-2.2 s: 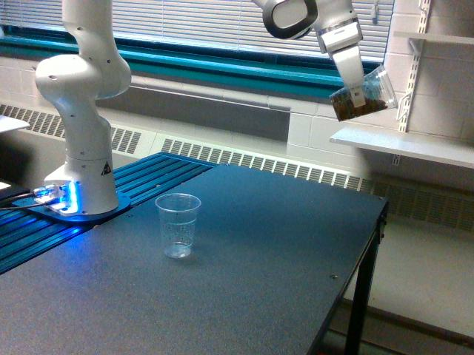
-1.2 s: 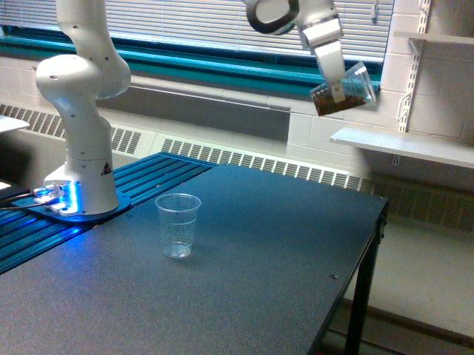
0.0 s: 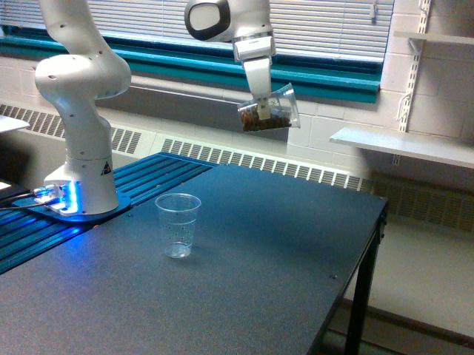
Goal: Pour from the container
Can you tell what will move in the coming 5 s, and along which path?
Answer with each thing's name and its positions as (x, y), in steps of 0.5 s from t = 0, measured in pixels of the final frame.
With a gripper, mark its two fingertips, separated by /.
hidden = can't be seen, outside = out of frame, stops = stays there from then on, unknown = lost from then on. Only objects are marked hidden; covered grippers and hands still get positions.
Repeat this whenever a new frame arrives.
clear plastic cup with almonds: (270, 110) (253, 110) (232, 115) (211, 118) (186, 125) (167, 137) (152, 145) (143, 152) (137, 160) (140, 165) (146, 168)
brown almonds: (261, 121) (245, 122) (224, 126) (203, 130) (177, 135) (158, 146) (143, 154) (136, 160) (132, 166) (137, 172) (153, 194)
gripper: (266, 121)/(266, 120) (251, 120)/(251, 120) (228, 125)/(228, 125) (210, 128)/(210, 128) (185, 135)/(186, 134) (165, 146)/(166, 145) (149, 155)/(150, 154) (137, 159)/(138, 159) (132, 166)/(134, 166) (136, 172)/(138, 172) (143, 175)/(145, 174)

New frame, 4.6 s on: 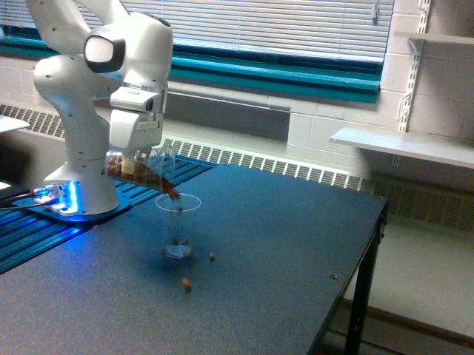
clear plastic cup with almonds: (141, 166) (147, 169) (147, 172) stops
brown almonds: (139, 174) (156, 199) (164, 215) (172, 229) (175, 235) (178, 239) (179, 241) stops
gripper: (138, 173)/(139, 172) (144, 176)/(145, 175) (146, 178)/(147, 178) stops

